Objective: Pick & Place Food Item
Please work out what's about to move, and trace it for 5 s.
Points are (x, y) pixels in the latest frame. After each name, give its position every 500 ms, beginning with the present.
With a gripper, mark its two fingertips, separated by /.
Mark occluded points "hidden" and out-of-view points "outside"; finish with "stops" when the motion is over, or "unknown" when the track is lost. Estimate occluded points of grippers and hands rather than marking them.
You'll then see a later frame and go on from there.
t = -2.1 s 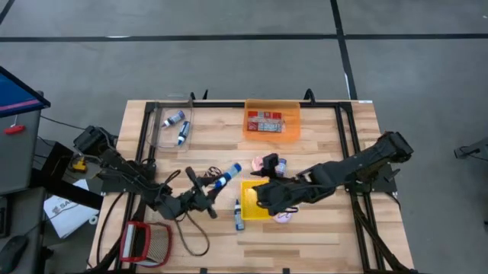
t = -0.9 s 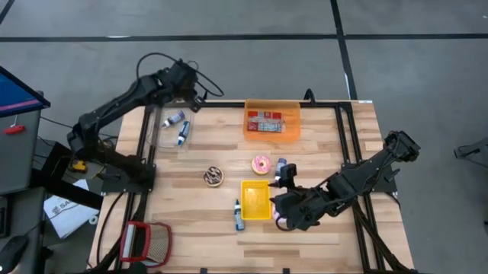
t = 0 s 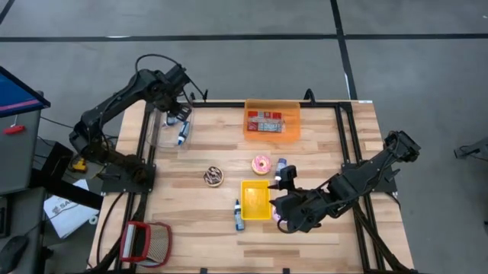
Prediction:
blue-capped glue bottle: (172, 117) (167, 128) (169, 132) (171, 134) hidden (169, 132) stops
robot's left gripper: (170, 108)/(174, 111) (168, 120)/(173, 123) (171, 125)/(175, 128) (170, 124)/(176, 130) (192, 139)/(195, 144) (211, 183)/(211, 191) (227, 207)/(225, 219) (236, 206)/(233, 219) (239, 209)/(236, 221) (242, 210)/(239, 222) (235, 216)/(231, 227)
robot's right gripper: (269, 200)/(268, 187) (270, 200)/(268, 187) (270, 199)/(269, 187) (271, 199)/(269, 186) (275, 198)/(274, 185) (272, 221)/(270, 207) (275, 229)/(273, 216) (278, 232)/(276, 219) stops

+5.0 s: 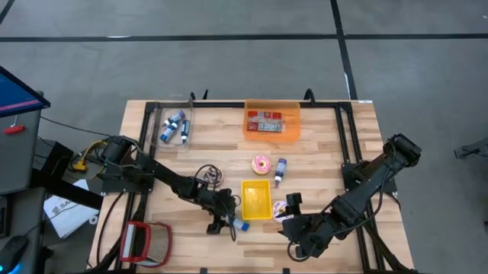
blue-capped glue bottle: (236, 223) (234, 226) (236, 225) (231, 224) (222, 169) (202, 124) (183, 126) (177, 128) (176, 129) (175, 130) hidden
robot's left gripper: (235, 216)/(231, 227) (230, 217)/(227, 228) (228, 219)/(227, 225) (224, 218)/(222, 223) (215, 171)/(215, 177) (188, 120)/(190, 124) (160, 122)/(163, 127) (165, 128)/(166, 132) (164, 125)/(167, 135) (175, 125)/(177, 134) (213, 158)/(212, 169)

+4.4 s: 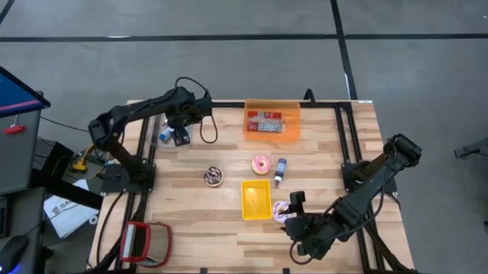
chocolate striped donut: (213, 177) (213, 177) (213, 177) (213, 177) (213, 177) (213, 177) (213, 177) (213, 177) (214, 176) (223, 177) (238, 184)
robot's left gripper: (172, 123)/(174, 133) (205, 149)/(204, 160) (215, 163)/(213, 176) (213, 153)/(213, 167) (214, 159)/(213, 173) (215, 159)/(215, 173) (216, 162)/(215, 175) (215, 163)/(215, 176) (215, 164)/(215, 173) (223, 167)/(223, 172) (241, 174)/(240, 179)
robot's right gripper: (281, 227)/(279, 214) (281, 227)/(280, 214) (288, 220)/(288, 207) (300, 223)/(302, 210) stops

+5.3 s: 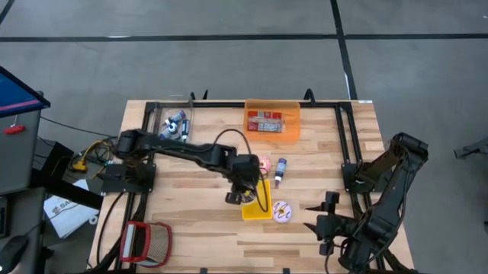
chocolate striped donut: (246, 193) (255, 194) stops
robot's left gripper: (250, 183)/(248, 188) (258, 182)/(257, 187) (261, 183)/(259, 188) (258, 185)/(256, 190) (257, 185)/(256, 189) (258, 183)/(255, 191) (255, 174)/(252, 183) (228, 174)/(227, 185) (203, 177)/(203, 188) (194, 179)/(194, 191) (194, 182)/(194, 193)
robot's right gripper: (304, 222)/(306, 209) (309, 224)/(310, 211) (309, 223)/(311, 210) (309, 222)/(310, 209) (309, 222)/(310, 208) (309, 222)/(310, 209) (308, 223)/(310, 210) (299, 219)/(302, 207) (289, 201)/(294, 192) (284, 211)/(290, 202) (284, 212)/(290, 203)

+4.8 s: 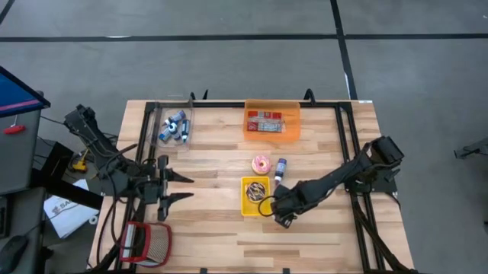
lavender drizzled donut: (282, 212) (282, 212) (282, 212) (282, 212) (282, 212) (281, 211) (277, 204) (266, 200) (253, 197) (254, 192) (254, 191)
robot's right gripper: (285, 212)/(291, 203) (282, 211)/(287, 202) (281, 210)/(287, 201) (281, 211)/(287, 201) (281, 212)/(286, 203) (281, 209)/(283, 204) (279, 202)/(281, 198) (261, 197)/(263, 193) (254, 194)/(256, 190) (254, 189)/(256, 185) (255, 186)/(257, 182)

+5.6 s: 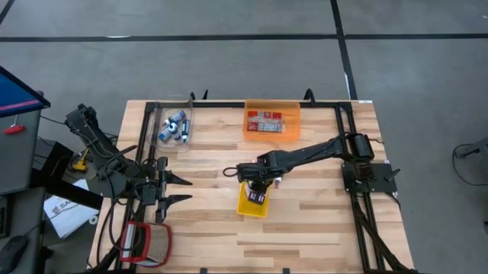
pink sprinkled donut: (261, 164) (261, 164) (261, 164) (261, 164) (261, 164) (261, 164) (261, 164) (261, 164) (261, 164) (259, 157) (255, 180)
robot's right gripper: (257, 188)/(258, 184) (255, 189)/(257, 183) (256, 189)/(259, 180) (270, 174)/(274, 165) (279, 161)/(285, 154) (267, 155)/(272, 149) (265, 160)/(271, 152) (263, 164)/(269, 156) (262, 165)/(268, 157) (260, 154)/(262, 151) (257, 186)/(259, 182)

